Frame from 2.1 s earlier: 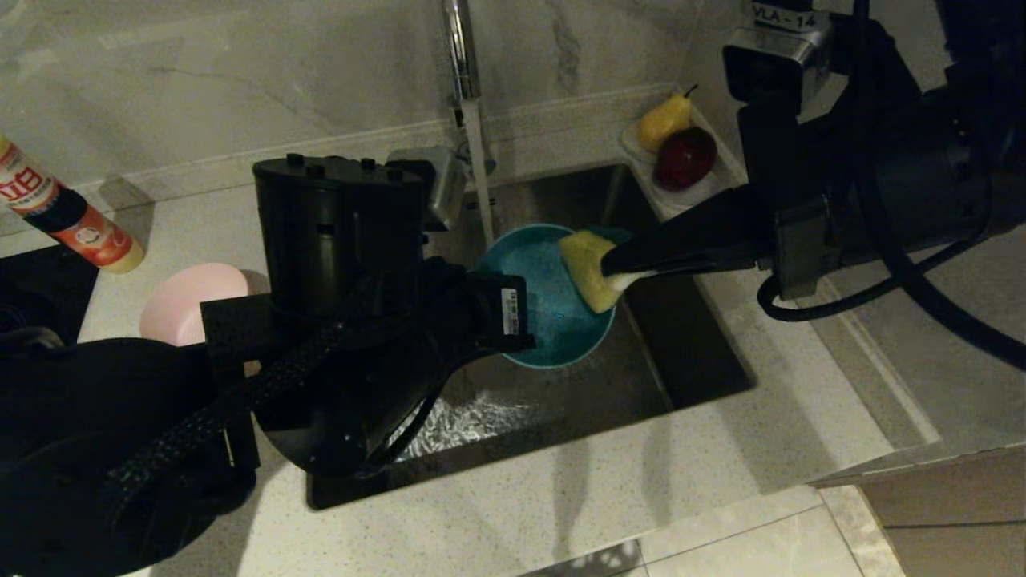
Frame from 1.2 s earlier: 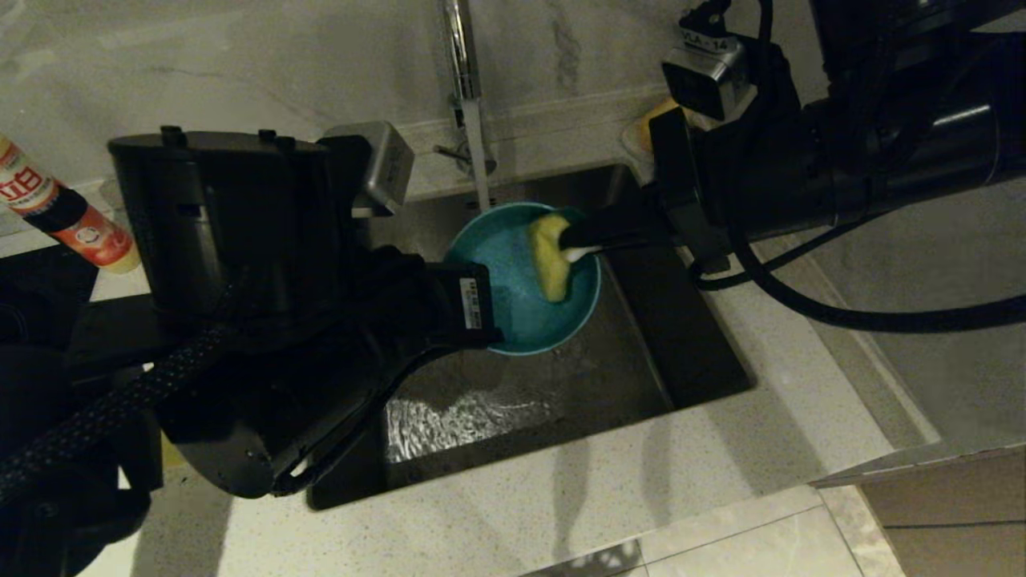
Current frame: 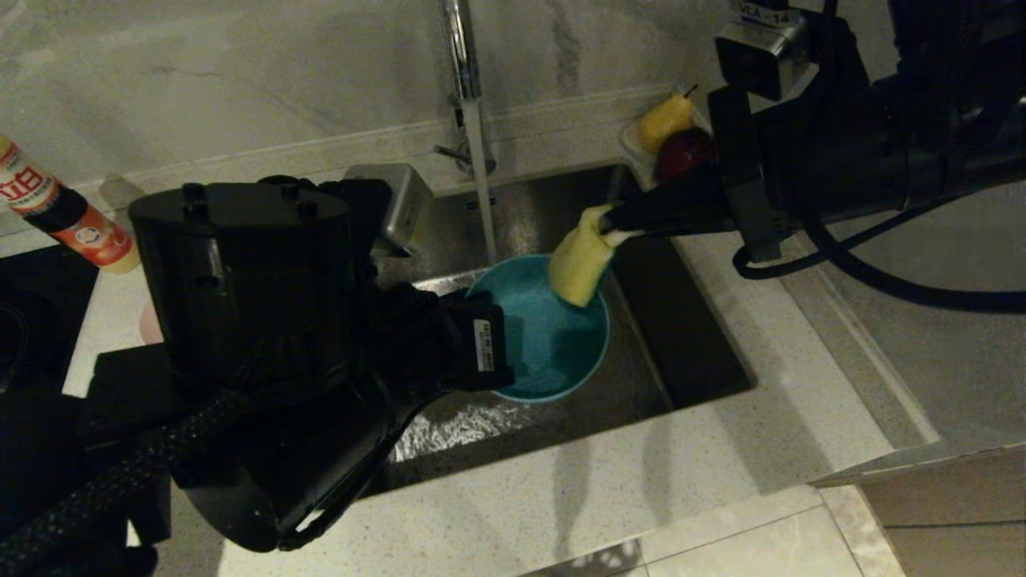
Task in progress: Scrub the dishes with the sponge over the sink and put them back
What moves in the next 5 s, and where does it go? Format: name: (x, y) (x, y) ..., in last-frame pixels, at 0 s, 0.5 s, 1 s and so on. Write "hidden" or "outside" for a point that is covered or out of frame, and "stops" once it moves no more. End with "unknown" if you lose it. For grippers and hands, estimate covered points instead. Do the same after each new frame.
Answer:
teal bowl: (534, 329) (530, 312) (528, 281) (532, 284) (523, 266) (508, 256) (487, 254) (463, 265) (469, 257) (494, 243) (489, 241)
yellow and green sponge: (583, 256) (587, 250) (574, 258) (554, 269) (545, 282) (561, 238) (615, 182) (690, 173) (753, 233) (783, 262) (792, 267)
robot's left gripper: (482, 301) (476, 286) (473, 258) (479, 263) (468, 245) (456, 237) (436, 235) (414, 255) (424, 249) (458, 233) (451, 227)
robot's right gripper: (646, 197) (656, 192) (632, 233) (595, 243) (588, 260) (618, 224) (680, 144) (784, 122) (858, 206) (896, 247) (910, 252)

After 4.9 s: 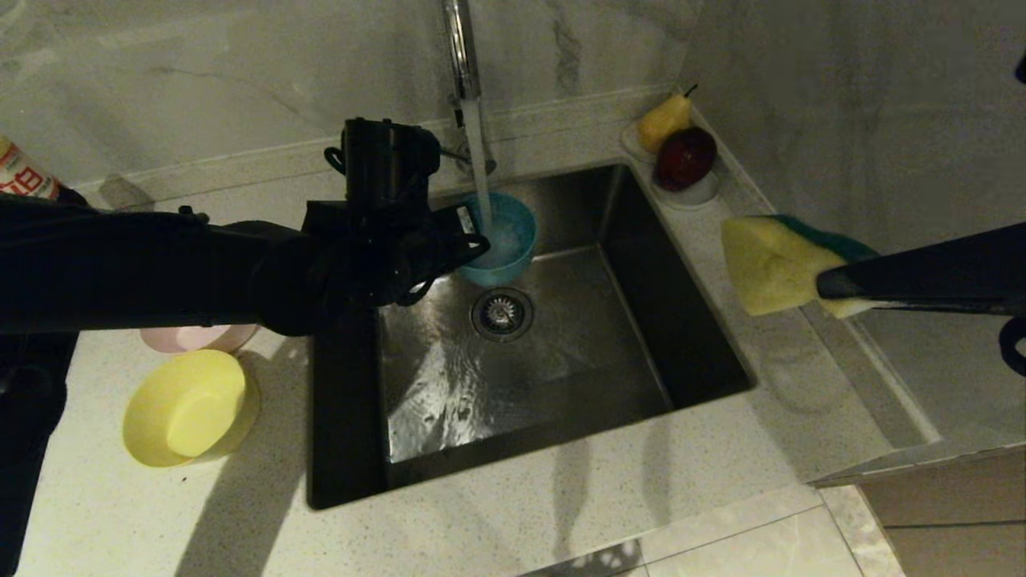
teal bowl: (491, 240) (482, 243) (434, 240) (377, 184) (307, 92) (253, 30) (259, 55) (307, 140) (226, 169) (80, 217) hidden
yellow and green sponge: (792, 266) (789, 277) (781, 292) (773, 306) (766, 312) (761, 309) (763, 316) (772, 320) (777, 320) (773, 326) (770, 332)
robot's left gripper: (453, 228) (443, 231) (400, 234) (338, 172) (247, 67) outside outside (270, 142) (166, 145) outside outside
robot's right gripper: (910, 252) (905, 262) (887, 288) (853, 307) (846, 307) (836, 301) (835, 308) (856, 316) (859, 315) (847, 318) (844, 325)

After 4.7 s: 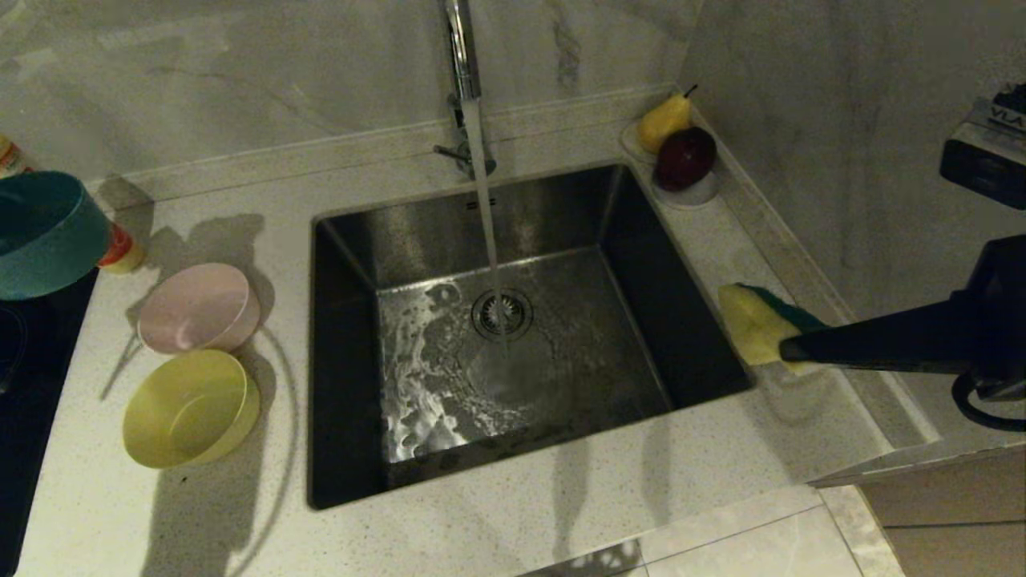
teal bowl: (32, 236) hidden hidden hidden hidden (0, 341) stops
yellow and green sponge: (771, 329) (769, 333) (768, 338) (768, 339) (769, 340) (770, 341) (774, 340) (778, 339) (781, 339) (781, 344) (779, 352)
robot's left gripper: outside outside outside outside outside outside outside outside outside (73, 283) (125, 300)
robot's right gripper: (844, 323) (840, 332) (835, 336) (835, 338) (836, 339) (838, 339) (844, 338) (850, 337) (853, 335) (849, 344) (843, 350)

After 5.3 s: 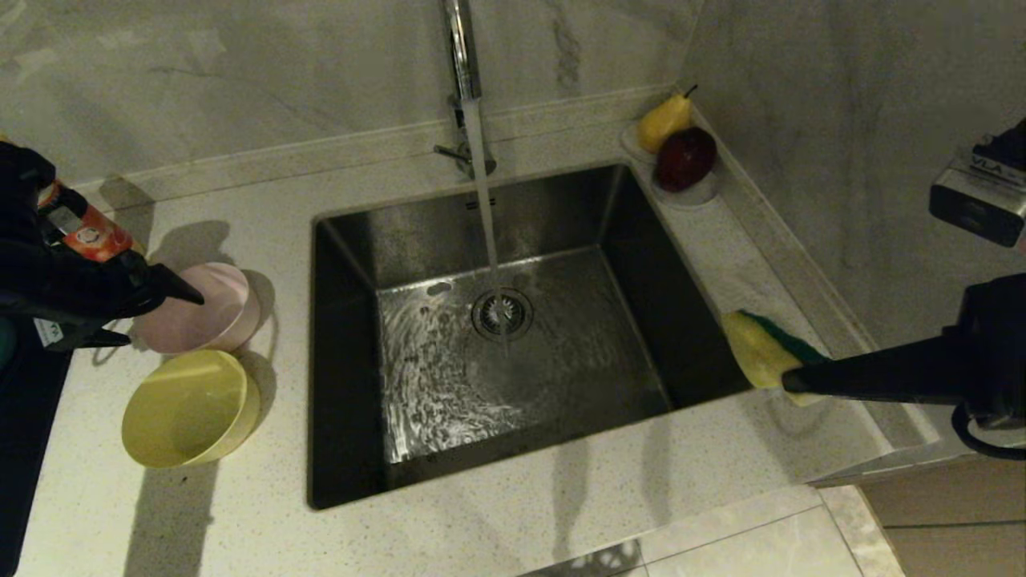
pink bowl: (199, 311) (199, 311) (199, 311) (171, 259) (142, 208) (163, 178) (281, 191) (378, 212) (434, 234) (472, 249) (478, 255)
yellow and green sponge: (776, 356) (779, 356) (781, 356) (781, 356) (781, 356) (788, 354) (811, 347) (835, 347) (854, 348) (864, 346) (864, 345)
robot's left gripper: (145, 306) (156, 314) (159, 319) (158, 311) (109, 263) (85, 169) (236, 184) (341, 230) (408, 249) (434, 260) (440, 265)
robot's right gripper: (841, 355) (843, 356) (846, 355) (846, 357) (846, 355) (848, 354) (879, 342) (924, 351) (955, 357) (964, 356) (967, 354)

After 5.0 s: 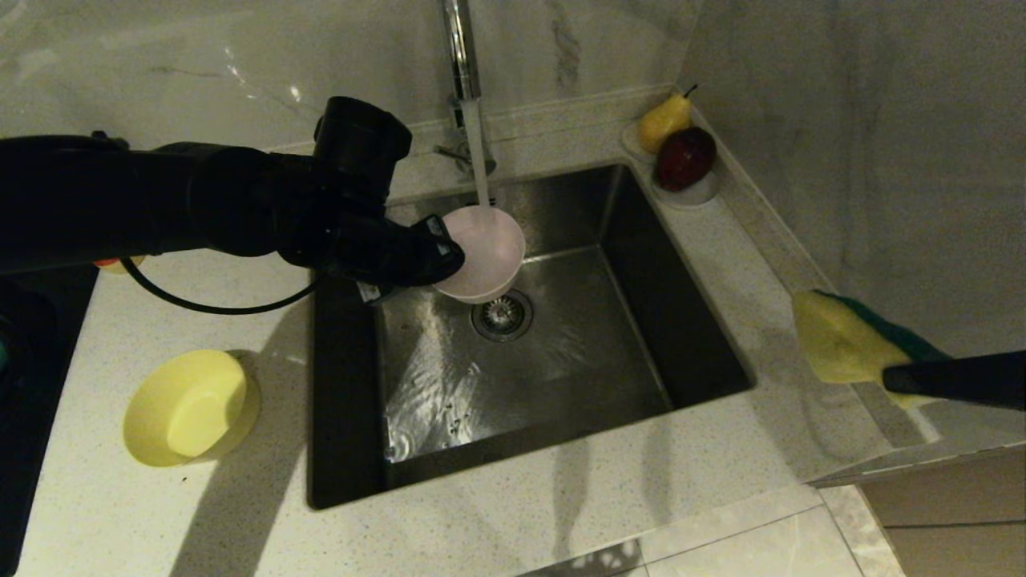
pink bowl: (478, 255) (476, 258) (480, 269) (450, 240) (409, 190) (381, 172) (362, 178) (343, 184) (374, 238) (429, 317) (478, 328)
yellow and green sponge: (864, 345) (863, 351) (864, 361) (867, 362) (864, 362) (862, 364) (861, 366) (860, 368) (821, 351) (763, 325) (678, 318)
robot's left gripper: (440, 265) (439, 268) (447, 279) (407, 239) (364, 193) (318, 144) (263, 124) (252, 138) (333, 274) (391, 337) (439, 322)
robot's right gripper: (967, 354) (964, 360) (962, 374) (971, 376) (971, 372) (961, 376) (956, 378) (960, 382) (958, 363) (886, 348) (781, 298)

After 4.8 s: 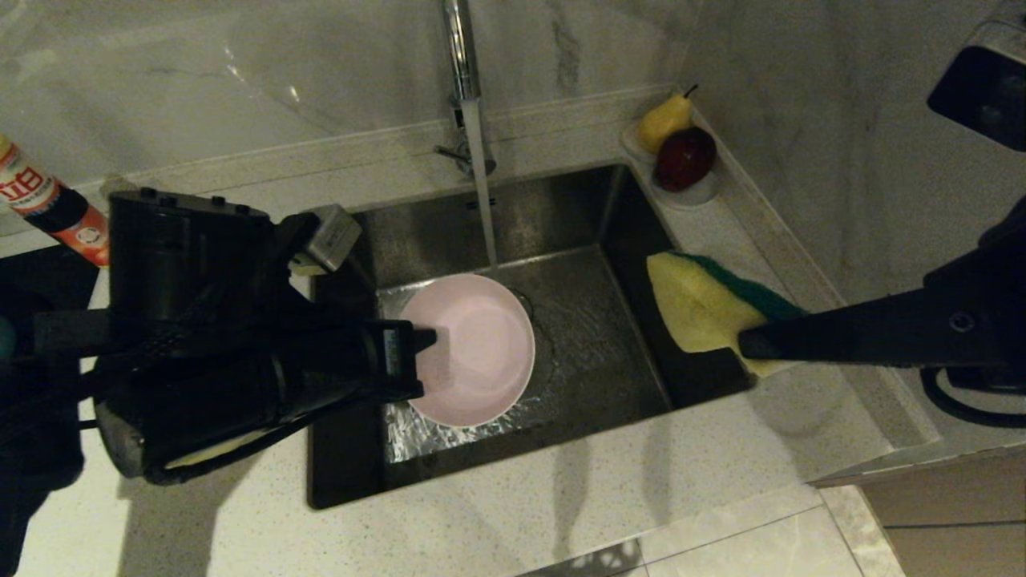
pink bowl: (463, 349) (499, 299) (503, 292) (500, 293) (497, 308) (497, 320) (498, 327) (495, 326) (491, 323) (492, 309) (491, 292)
yellow and green sponge: (721, 309) (616, 329) (554, 332) (516, 329) (509, 320) (503, 313) (492, 309) (502, 301) (519, 291) (527, 313) (499, 339)
robot's left gripper: (422, 335) (451, 291) (456, 287) (452, 287) (445, 293) (451, 306) (452, 312) (449, 323) (442, 315) (442, 303) (444, 286)
robot's right gripper: (829, 308) (691, 327) (588, 326) (549, 330) (541, 311) (522, 318) (518, 294) (533, 265) (555, 275) (576, 314) (532, 349)

